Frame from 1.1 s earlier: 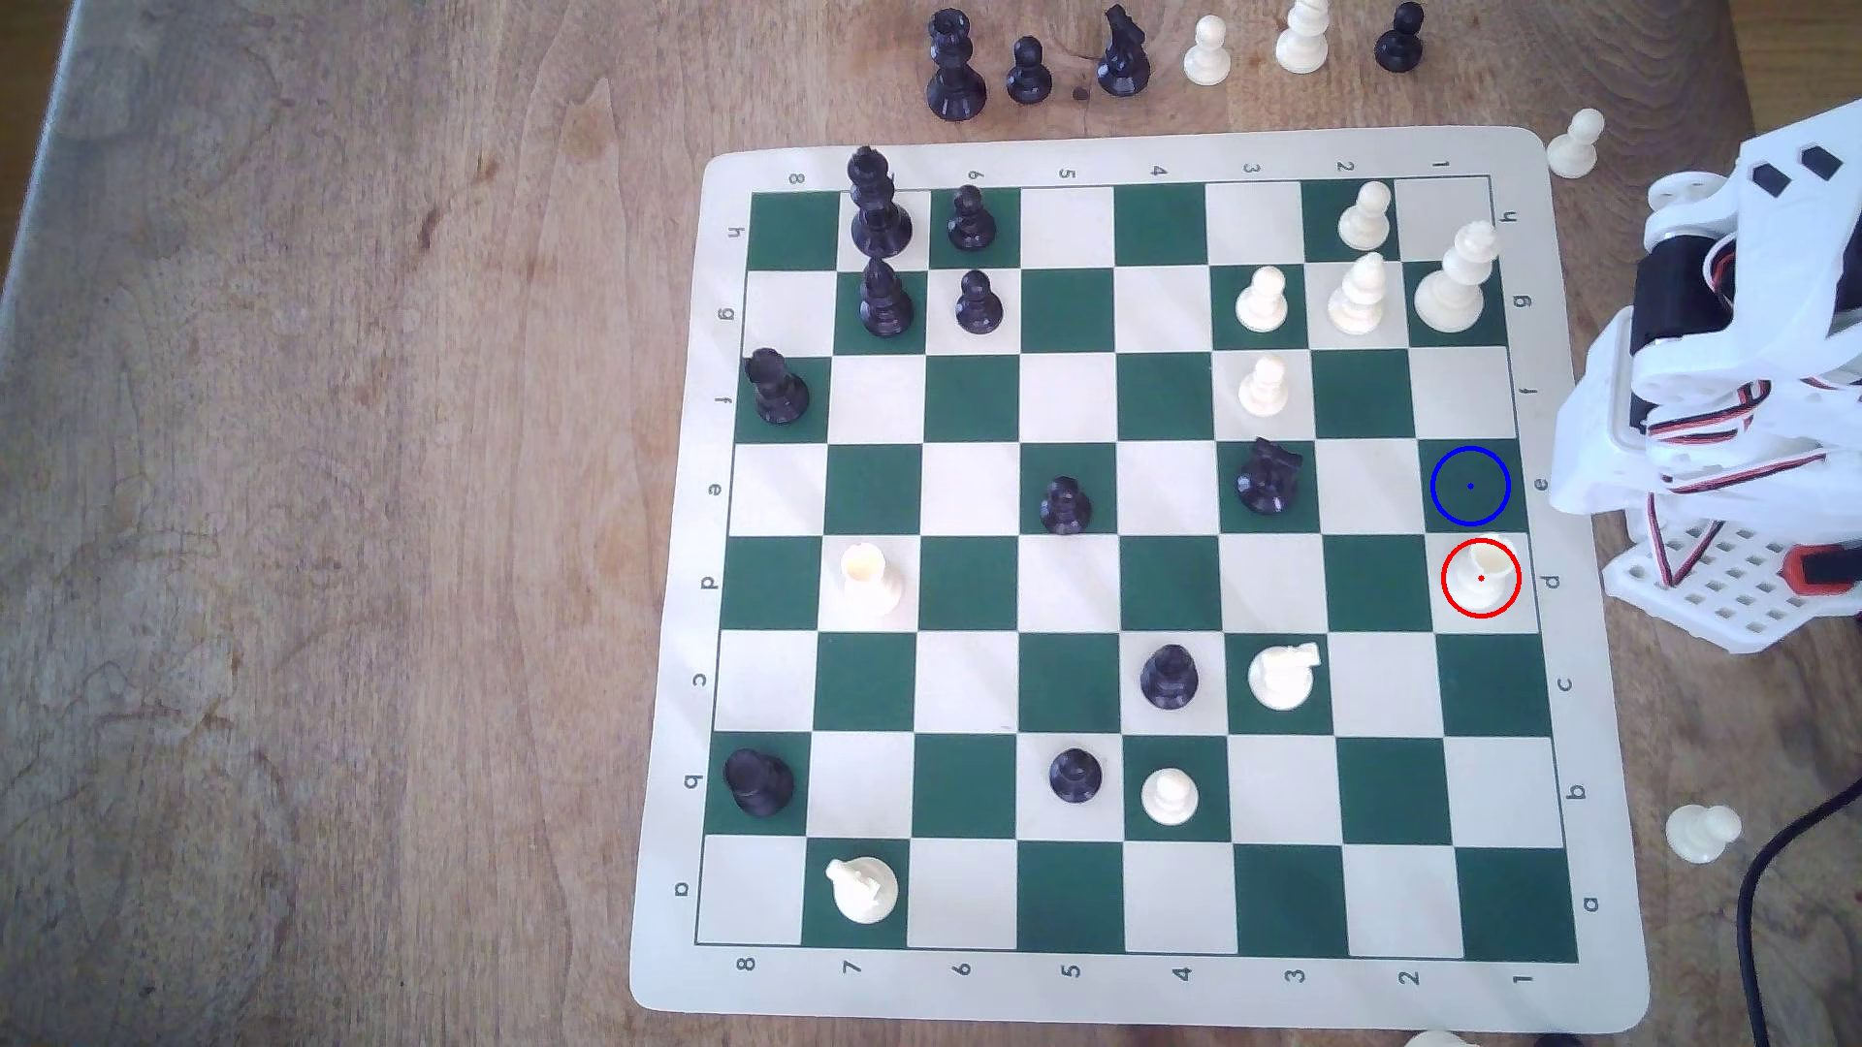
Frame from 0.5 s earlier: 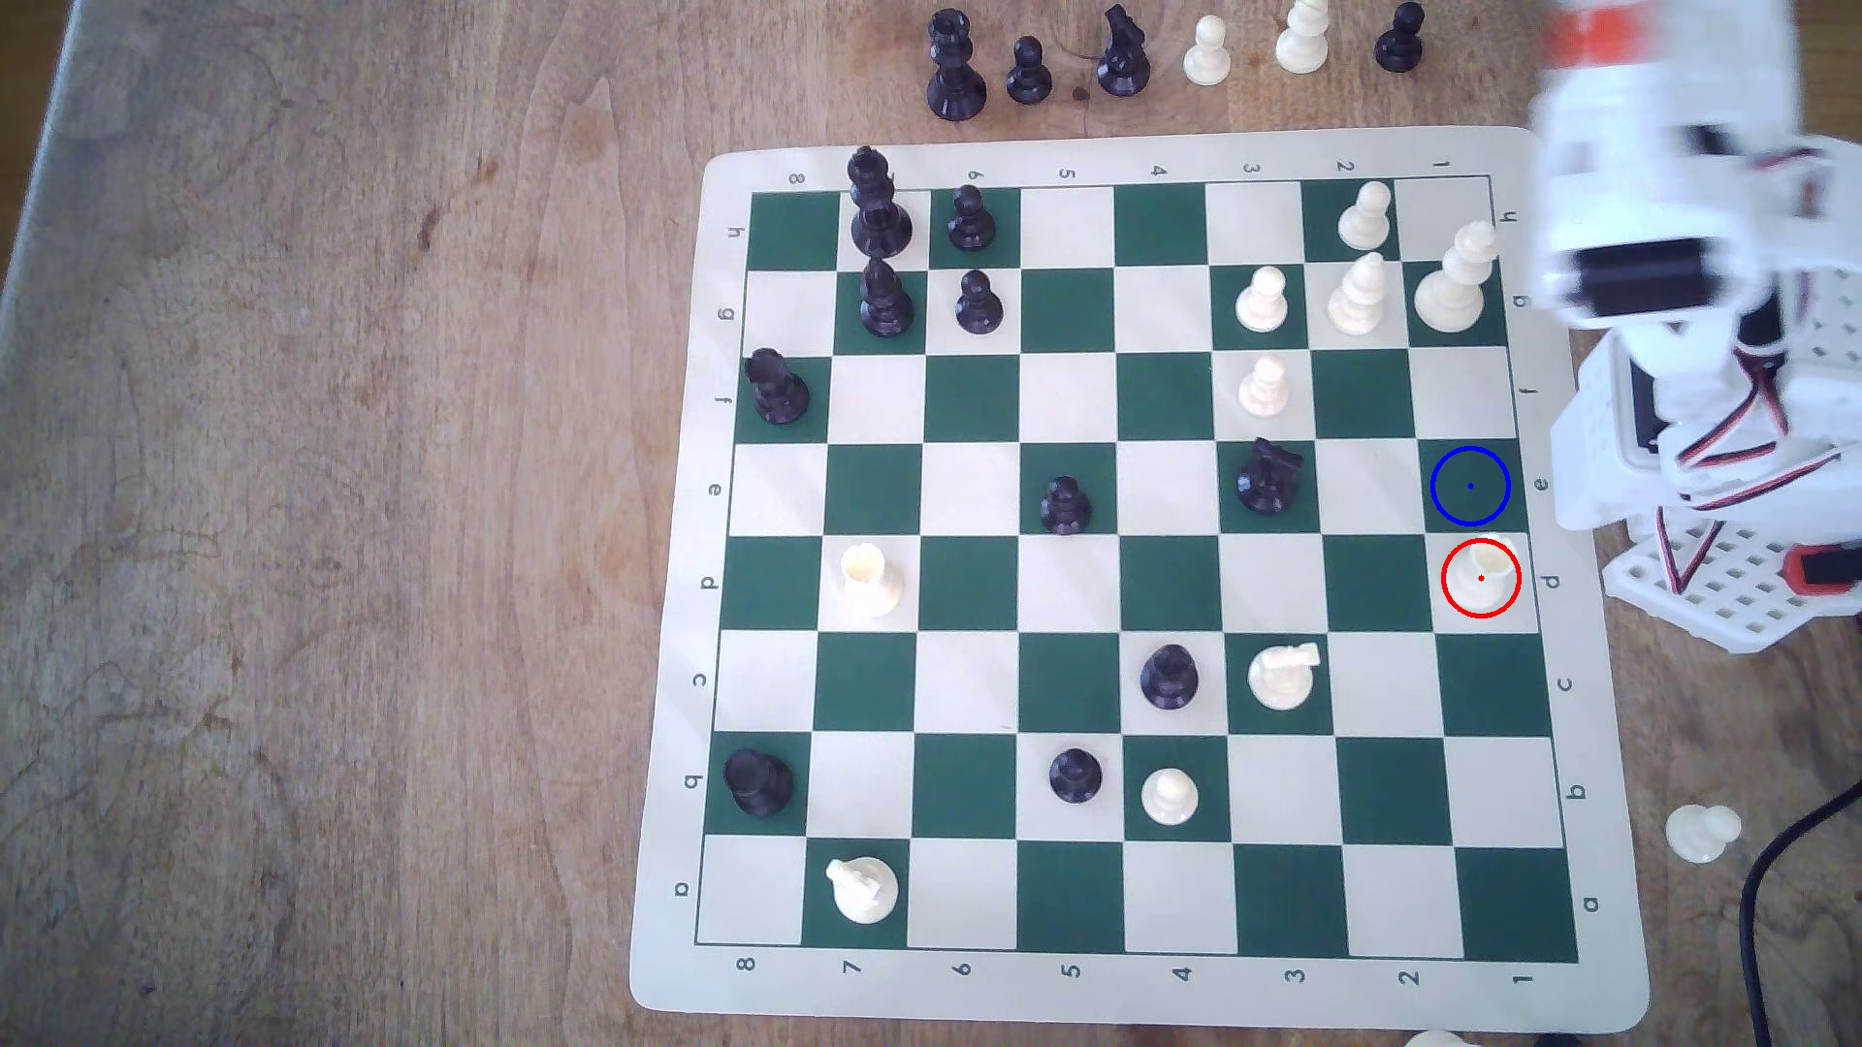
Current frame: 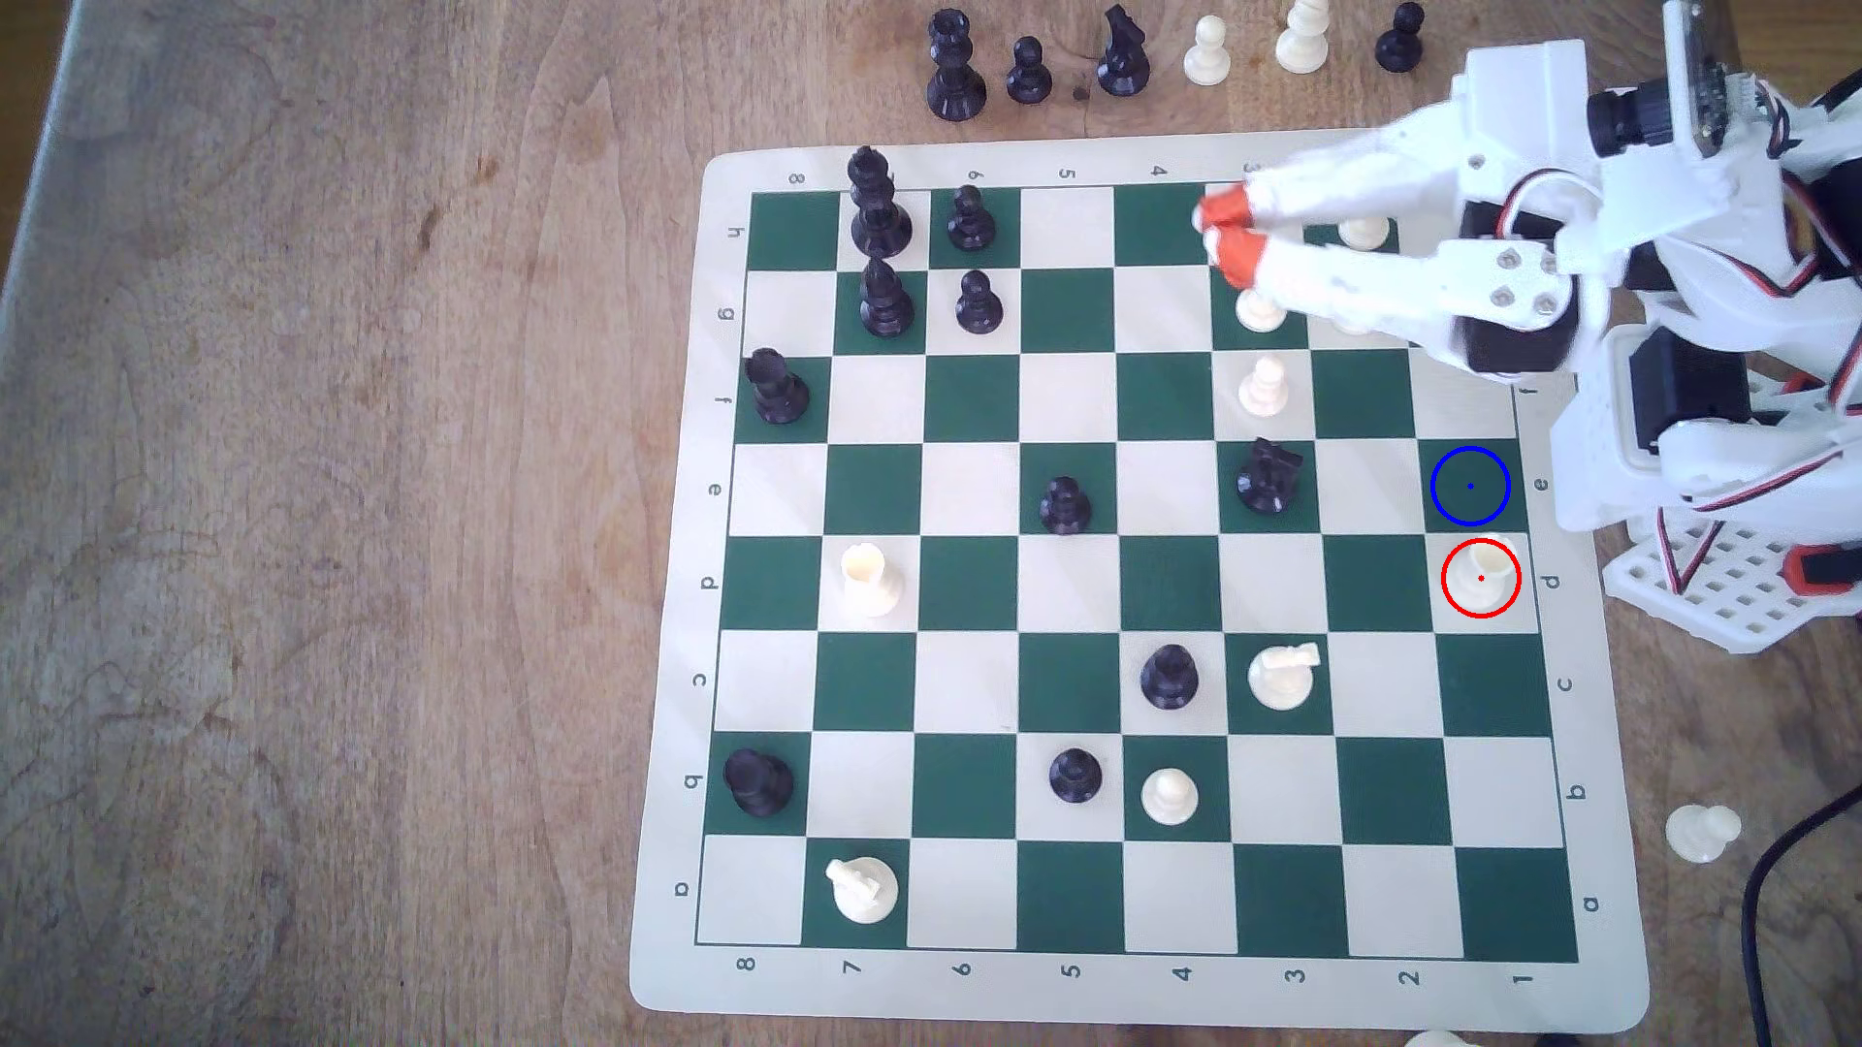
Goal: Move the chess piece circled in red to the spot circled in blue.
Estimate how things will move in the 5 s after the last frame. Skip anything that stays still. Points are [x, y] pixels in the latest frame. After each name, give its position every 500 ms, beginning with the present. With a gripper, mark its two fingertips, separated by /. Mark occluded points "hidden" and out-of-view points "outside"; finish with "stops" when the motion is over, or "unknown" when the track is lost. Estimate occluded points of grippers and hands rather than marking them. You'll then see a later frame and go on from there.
gripper: [1217, 289]/[1217, 288] [1369, 541]/[1367, 538] [1492, 565]/[1457, 520] [1525, 558]/[1488, 512] [1502, 555]/[1468, 512] [1522, 559]/[1484, 515] [1526, 564]/[1491, 527] [1526, 569]/[1493, 535] [1506, 576]/[1477, 546] [1498, 583]/[1484, 569] [1513, 560]/[1499, 545]

